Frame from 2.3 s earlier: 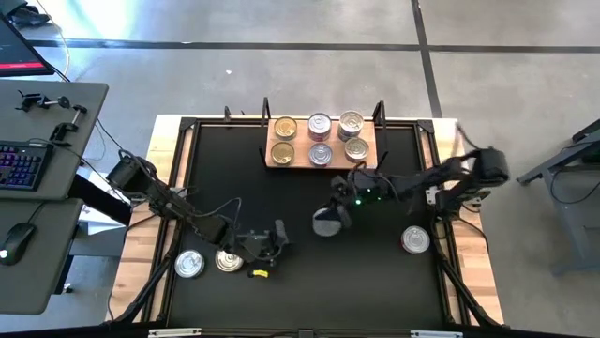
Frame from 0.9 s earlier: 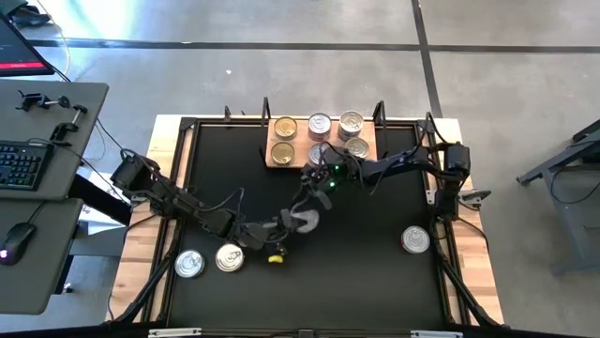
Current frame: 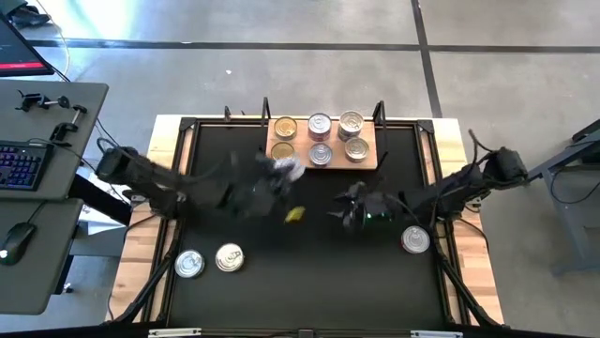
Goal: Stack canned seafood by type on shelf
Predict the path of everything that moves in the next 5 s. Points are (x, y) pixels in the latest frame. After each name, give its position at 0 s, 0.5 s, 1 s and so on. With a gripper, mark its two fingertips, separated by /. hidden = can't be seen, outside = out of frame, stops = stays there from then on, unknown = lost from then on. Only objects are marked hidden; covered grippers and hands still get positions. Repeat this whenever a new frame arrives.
silver can: (290, 169) (289, 140) (288, 128) stops
left gripper: (292, 165)/(293, 173) (290, 136)/(293, 147) (289, 124)/(291, 135) (287, 122)/(290, 134) (284, 120)/(288, 134) (282, 120)/(287, 135) (278, 152)/(286, 169) (274, 184)/(285, 202) (241, 220)/(254, 232) (195, 251)/(211, 257) (191, 249)/(204, 268)
right gripper: (333, 198)/(328, 213) (340, 196)/(331, 210) (342, 195)/(332, 209) (342, 195)/(332, 209) (342, 195)/(332, 209) (342, 195)/(332, 209) (355, 206)/(347, 223) (368, 216)/(362, 238) (362, 219)/(356, 240) (347, 216)/(341, 234) (343, 212)/(337, 231)

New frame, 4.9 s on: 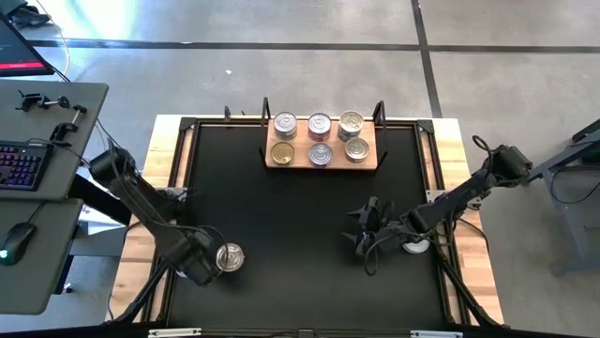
silver can: hidden hidden hidden (268, 202) (270, 206) (271, 214) (271, 214) (274, 212) (273, 222) stops
left gripper: (185, 253)/(198, 272) (214, 230)/(228, 249) (243, 206)/(258, 226) (259, 193)/(273, 213) (254, 195)/(266, 216) (248, 195)/(260, 220) (249, 204)/(259, 224) (261, 202)/(270, 224) (250, 200)/(257, 223) (260, 207)/(272, 229) (268, 209)/(282, 231)
right gripper: (346, 214)/(339, 233) (332, 206)/(327, 225) (319, 197)/(316, 217) (295, 192)/(294, 213) (284, 199)/(283, 221) (290, 214)/(288, 233) (300, 207)/(299, 226) (281, 204)/(282, 223) (298, 222)/(296, 239) stops

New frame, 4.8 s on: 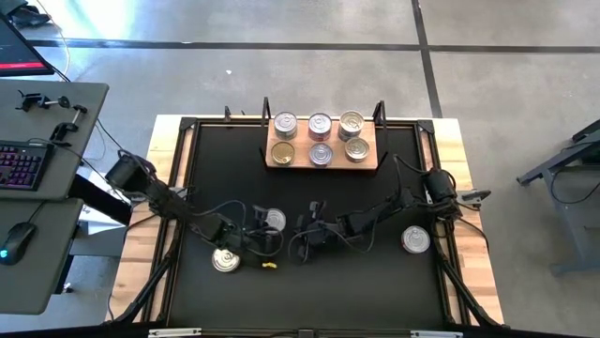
silver can: (273, 222) (279, 220) (290, 221) (292, 221) (291, 222) (290, 222) (288, 222) (292, 207) (297, 166) (288, 152) (283, 150)
left gripper: (266, 211)/(280, 232) (272, 208)/(285, 232) (285, 209)/(294, 234) (289, 209)/(297, 233) (288, 209)/(296, 234) (286, 210)/(295, 234) (285, 210)/(294, 234) (285, 204)/(297, 218) (292, 161)/(301, 175) (285, 144)/(293, 161) (281, 141)/(288, 161)
right gripper: (297, 219)/(294, 238) (303, 222)/(301, 241) (302, 218)/(301, 236) (293, 213)/(291, 231) (291, 214)/(290, 232) (292, 215)/(291, 232) (293, 216)/(292, 233) (323, 220)/(321, 240) (352, 216)/(348, 228) (357, 213)/(352, 223) (357, 212)/(351, 222)

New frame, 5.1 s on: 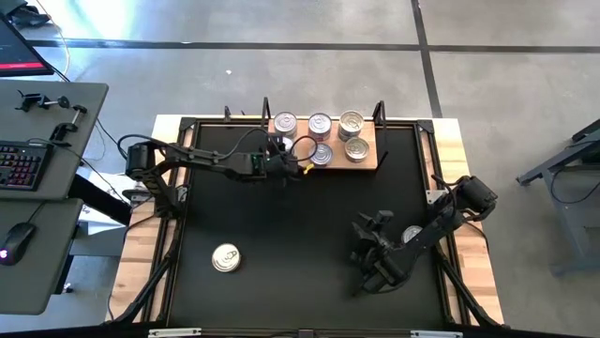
red can with silver lid: (414, 239) (414, 239) hidden hidden hidden hidden (356, 228) (343, 230) (329, 233) (324, 233) (309, 235)
left gripper: (280, 141)/(288, 161) (281, 146)/(290, 164) (291, 193)/(297, 211) (282, 209)/(292, 231) (286, 212)/(295, 233) (290, 215)/(297, 235) (294, 218)/(299, 237) (294, 217)/(299, 236) (295, 218)/(300, 237) (300, 223)/(303, 241) (304, 226)/(304, 245)
right gripper: (357, 212)/(351, 222) (357, 212)/(351, 222) (387, 231)/(381, 244) (402, 228)/(405, 251) (387, 226)/(386, 250) (372, 224)/(366, 249) (357, 222)/(347, 248) (354, 228)/(345, 246) (351, 234)/(342, 244) (343, 228)/(337, 241) (329, 233)/(323, 239)

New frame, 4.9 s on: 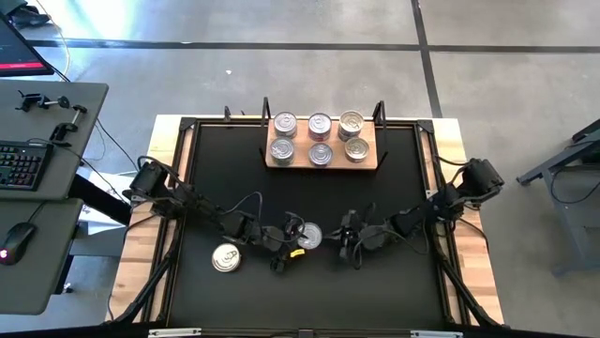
red can with silver lid: (308, 236) (309, 232) (306, 233) (301, 236) (291, 228) (287, 224) (289, 220) (290, 217) (292, 219) (298, 224) (295, 226)
left gripper: (304, 227)/(304, 246) (307, 223)/(306, 242) (303, 224)/(302, 244) (300, 233)/(295, 241) (296, 231)/(291, 232) (287, 222)/(289, 233) (281, 212)/(290, 232) (281, 208)/(292, 230) (285, 209)/(293, 231) (292, 222)/(296, 234) (288, 227)/(291, 235)
right gripper: (328, 232)/(322, 238) (332, 239)/(327, 245) (322, 236)/(323, 249) (313, 233)/(315, 245) (305, 226)/(307, 240) (304, 224)/(305, 239) (308, 224)/(308, 237) (310, 223)/(310, 236) (309, 227)/(311, 241) (303, 223)/(304, 236) (297, 219)/(300, 234)

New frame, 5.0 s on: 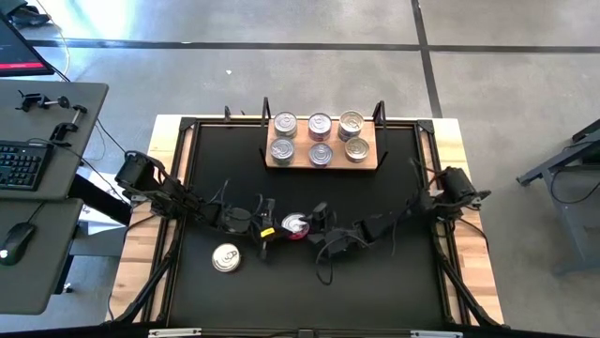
red can with silver lid: (295, 226) (299, 224) (321, 163) (319, 159) (319, 160) (321, 172) (325, 183) (333, 191) (338, 202) stops
red can with silver lid: (320, 155) (320, 155) (320, 155) hidden hidden hidden (320, 174) (315, 177) (313, 181) stops
left gripper: (288, 227)/(291, 235) (289, 226)/(288, 233) (282, 224)/(279, 230) (283, 227)/(279, 232) (283, 233)/(279, 239) (283, 246)/(279, 251) (283, 254)/(279, 258) (283, 242)/(279, 246) (285, 235)/(281, 240) (290, 238)/(287, 245) (290, 231)/(291, 244)
right gripper: (297, 219)/(300, 234) (302, 222)/(304, 233) (322, 163)/(322, 176) (322, 156)/(318, 170) (322, 158)/(317, 172) (324, 172)/(320, 183) (327, 186)/(323, 195) (334, 198)/(330, 206) (347, 210)/(341, 220) (347, 205)/(338, 219) (344, 196)/(330, 212)

